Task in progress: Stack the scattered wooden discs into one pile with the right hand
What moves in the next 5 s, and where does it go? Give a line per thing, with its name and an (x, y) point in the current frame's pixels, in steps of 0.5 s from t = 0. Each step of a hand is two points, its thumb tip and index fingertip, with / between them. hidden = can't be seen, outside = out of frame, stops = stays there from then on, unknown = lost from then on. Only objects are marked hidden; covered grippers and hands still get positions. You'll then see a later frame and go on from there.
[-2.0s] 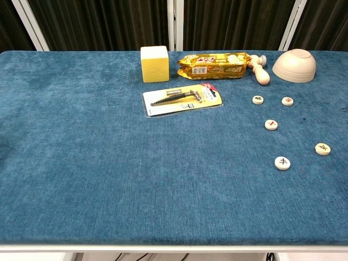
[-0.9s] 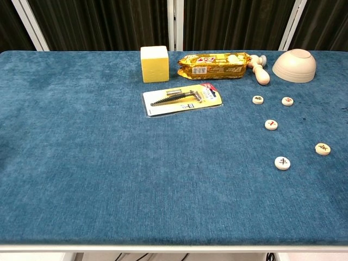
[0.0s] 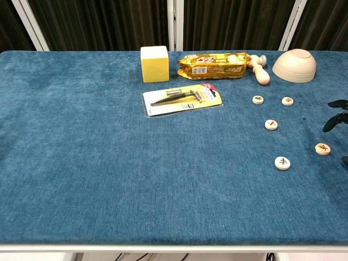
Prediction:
wooden disc with black character: (322, 149) (322, 149) (323, 150) (314, 143) (291, 157) (287, 159) stops
right robot hand: (343, 159)/(324, 130) (328, 159)/(314, 138) (326, 157)/(317, 144) (316, 151)/(308, 138) (294, 165)/(284, 152) (290, 167)/(281, 154) (292, 168)/(278, 151) (298, 170)/(283, 152) (299, 171)/(284, 153) (296, 167)/(282, 149) (294, 165)/(280, 147)

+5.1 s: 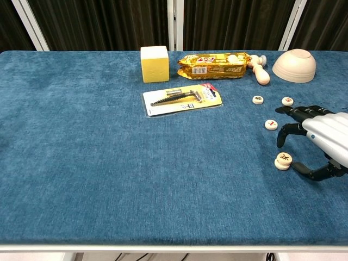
right robot hand: (294, 165)/(279, 146) (295, 170)/(281, 153) (296, 169)/(283, 153) (292, 169)/(275, 148) (293, 166)/(276, 144) (296, 168)/(278, 147) (295, 172)/(278, 151) (295, 172)/(279, 154) (294, 161)/(277, 140) (295, 129)/(278, 104) (279, 133)/(265, 114)

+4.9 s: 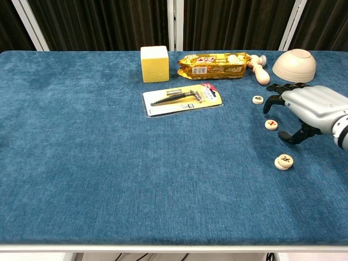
wooden disc with red cross-like character: (271, 125) (271, 125) (271, 125) (278, 123) (289, 138) (288, 154) stops
right robot hand: (279, 134)/(265, 113) (275, 131)/(265, 121) (275, 131)/(267, 120) (281, 130)/(273, 118) (294, 145)/(282, 134) (293, 162)/(280, 150) (294, 165)/(281, 153) (294, 165)/(280, 153) (294, 166)/(277, 152) (299, 126)/(279, 104) (285, 105)/(268, 78)

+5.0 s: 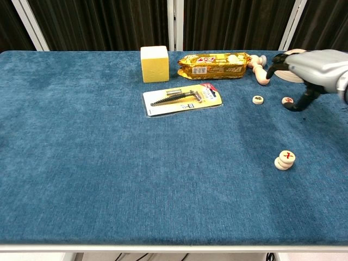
wooden disc with black character: (258, 100) (258, 100) (258, 100) (259, 103) (262, 102) (269, 101) (297, 129) (302, 147) (294, 152) (292, 152) (291, 153)
right robot hand: (285, 105)/(268, 78) (268, 108)/(259, 84) (260, 111)/(254, 97) (261, 110)/(257, 98) (264, 107)/(260, 97) (272, 106)/(266, 96) (303, 135)/(291, 123) (308, 153)/(295, 141) (301, 159)/(288, 146) (298, 158)/(286, 146) (297, 159)/(285, 148)

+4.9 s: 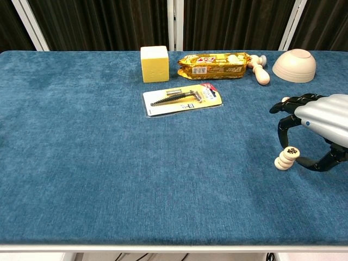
right robot hand: (297, 159)/(285, 147) (297, 160)/(284, 148) (296, 160)/(282, 147) (301, 150)/(279, 129) (324, 119)/(300, 77) (306, 112)/(293, 79) (296, 113)/(288, 87) (290, 110)/(285, 95) (290, 110)/(286, 98) (292, 109)/(289, 99) (290, 105)/(287, 96)

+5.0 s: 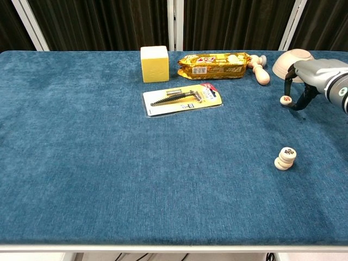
wooden disc with intricate red character: (285, 100) (287, 103) (293, 118) (292, 136) (293, 146) (293, 149) stops
right robot hand: (290, 105)/(287, 96) (292, 108)/(287, 98) (299, 123)/(291, 111) (300, 141)/(289, 129) (301, 151)/(290, 139) (301, 154)/(289, 141) (302, 156)/(288, 142) (306, 157)/(284, 135) (311, 165)/(278, 134) (306, 168)/(275, 141) (301, 168)/(277, 148)

